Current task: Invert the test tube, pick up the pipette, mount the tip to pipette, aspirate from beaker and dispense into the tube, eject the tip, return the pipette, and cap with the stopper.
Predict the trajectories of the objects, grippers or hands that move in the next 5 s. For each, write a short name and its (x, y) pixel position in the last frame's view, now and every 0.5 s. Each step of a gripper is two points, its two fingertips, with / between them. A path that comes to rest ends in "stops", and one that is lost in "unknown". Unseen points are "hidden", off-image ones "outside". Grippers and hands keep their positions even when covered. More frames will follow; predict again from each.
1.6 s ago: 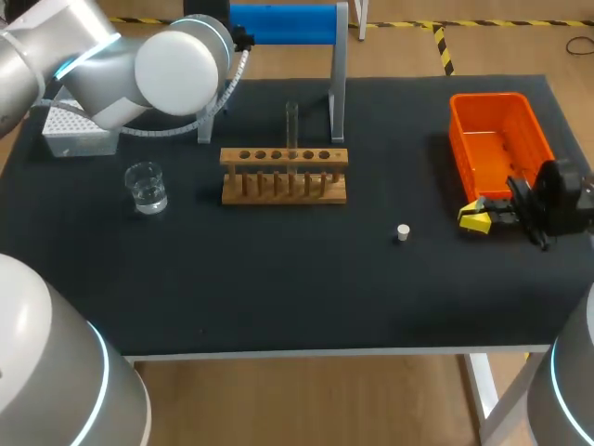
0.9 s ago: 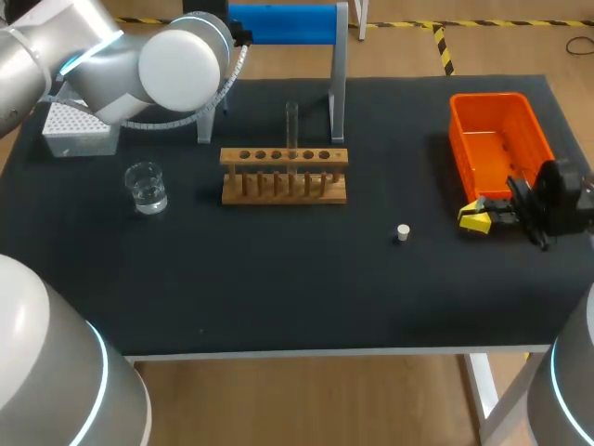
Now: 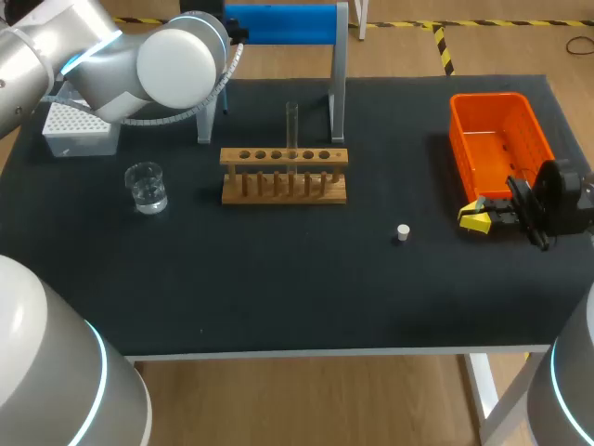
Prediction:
white and blue pipette: (222, 48) (222, 48) (222, 48) (222, 46) (223, 38) (228, 36) (237, 48) (247, 60) (257, 72) (274, 79) (302, 76)
robot's left gripper: (203, 23)/(228, 22) (203, 24)/(229, 23) (203, 23)/(228, 23) (210, 23)/(222, 23) (210, 7)/(222, 7) (222, 1)/(235, 3) (234, 27)/(246, 29) (261, 56)/(272, 60) (250, 56)/(260, 60) (285, 57)/(293, 67) (308, 64)/(314, 76)

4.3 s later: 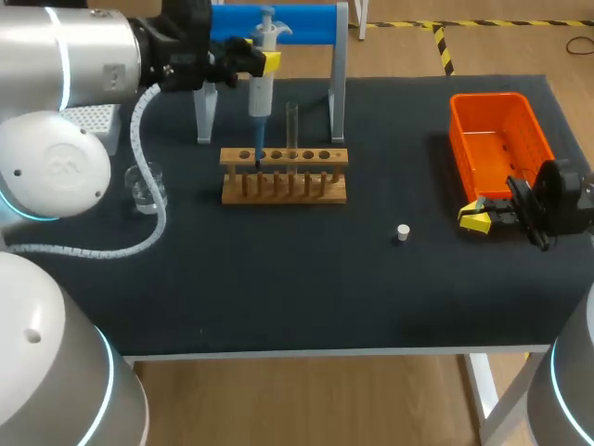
white and blue pipette: (263, 80) (291, 77) (319, 74) (341, 66) (358, 56) (357, 59) (356, 62) stops
translucent blue pipette tip: (476, 213) (476, 213) (476, 213) (476, 213) (476, 213) (476, 213) (476, 213) (476, 213) (476, 213) (471, 212) (446, 207)
robot's left gripper: (270, 48)/(279, 56) (299, 65)/(306, 76) (331, 47)/(335, 58) (364, 27)/(368, 39) (376, 20)/(379, 32) (373, 27)/(377, 38) stops
robot's right gripper: (458, 220)/(456, 217) (458, 220)/(456, 217) (458, 220)/(456, 217) (458, 220)/(456, 217) (458, 220)/(456, 217) (458, 220)/(456, 217) (458, 220)/(456, 217) (458, 220)/(456, 217) (458, 220)/(456, 217) (458, 220)/(456, 217) (430, 216)/(429, 213)

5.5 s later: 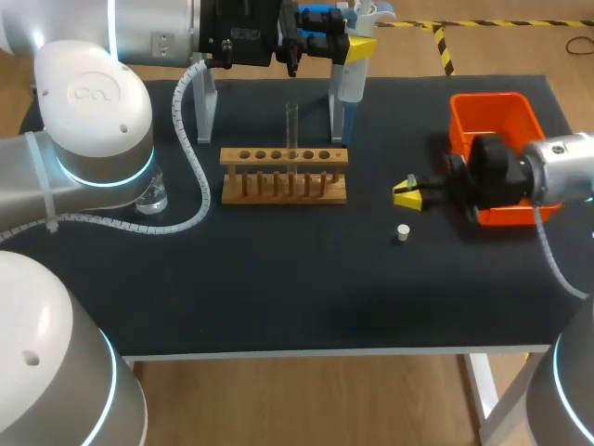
translucent blue pipette tip: (409, 191) (384, 177) (362, 171) (348, 172) (340, 174) (340, 173) (341, 172) (343, 172) (343, 169) stops
robot's right gripper: (392, 199)/(392, 196) (367, 183)/(366, 181) (343, 177)/(342, 174) (329, 178)/(329, 175) (321, 179)/(321, 177) (322, 178)/(322, 175) (322, 177)/(322, 174) (325, 177)/(324, 174) (325, 174)/(324, 171) (325, 171)/(324, 169) (324, 169)/(324, 166)

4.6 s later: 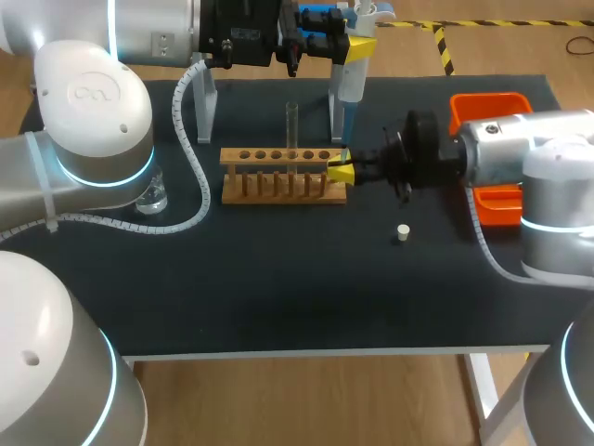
robot's right gripper: (325, 171)/(324, 168) (324, 169)/(324, 166) (323, 167)/(323, 164) (323, 164)/(322, 162) (322, 163)/(321, 160) (322, 158)/(322, 155) (323, 148)/(322, 146) (333, 172)/(328, 148) (401, 226)/(390, 183) (442, 241)/(430, 196) (442, 241)/(431, 196)

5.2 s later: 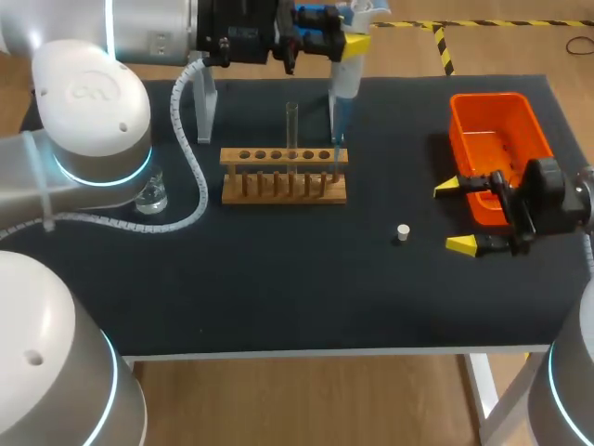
white and blue pipette: (350, 60) (271, 51) (174, 57) (155, 64) (136, 71) (124, 75) stops
translucent blue pipette tip: (337, 155) (258, 140) (179, 144) (165, 148) (150, 153) (141, 155) stops
robot's left gripper: (365, 26)/(369, 38) (277, 17)/(283, 28) (181, 23)/(188, 33) (128, 40)/(136, 49) (124, 46)/(131, 55) stops
robot's right gripper: (442, 241)/(431, 196) (442, 241)/(431, 196) (442, 241)/(431, 196) (442, 241)/(431, 196) (442, 241)/(431, 196) (442, 241)/(431, 196) (442, 241)/(431, 196) (399, 238)/(392, 196) (329, 229)/(329, 187) (283, 226)/(293, 188) (253, 224)/(267, 186)

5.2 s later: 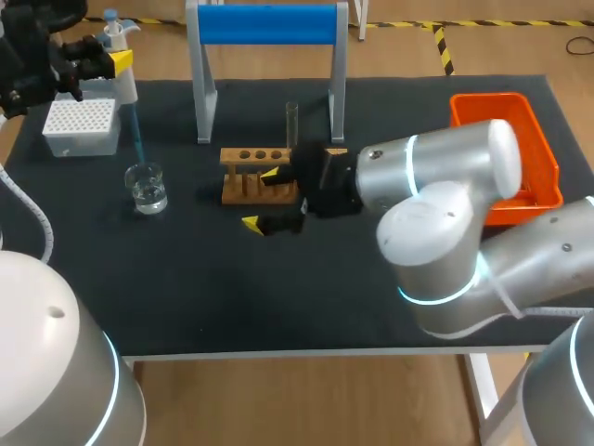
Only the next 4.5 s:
white and blue pipette: (123, 75) (123, 75) (123, 75) (123, 75) (123, 75) (123, 79) (122, 86) (125, 98) (127, 106) (129, 111)
translucent blue pipette tip: (140, 155) (140, 155) (140, 155) (140, 155) (140, 155) (140, 158) (139, 163) (143, 170) (144, 176) (145, 179)
robot's left gripper: (123, 44)/(131, 52) (123, 44)/(131, 52) (123, 44)/(131, 52) (123, 44)/(131, 52) (123, 44)/(131, 52) (121, 44)/(129, 52) (121, 58)/(129, 66) (123, 70)/(131, 77) (127, 78)/(135, 86) (129, 86)/(138, 94)
robot's right gripper: (243, 221)/(259, 184) (216, 223)/(233, 186) (198, 219)/(216, 182) stops

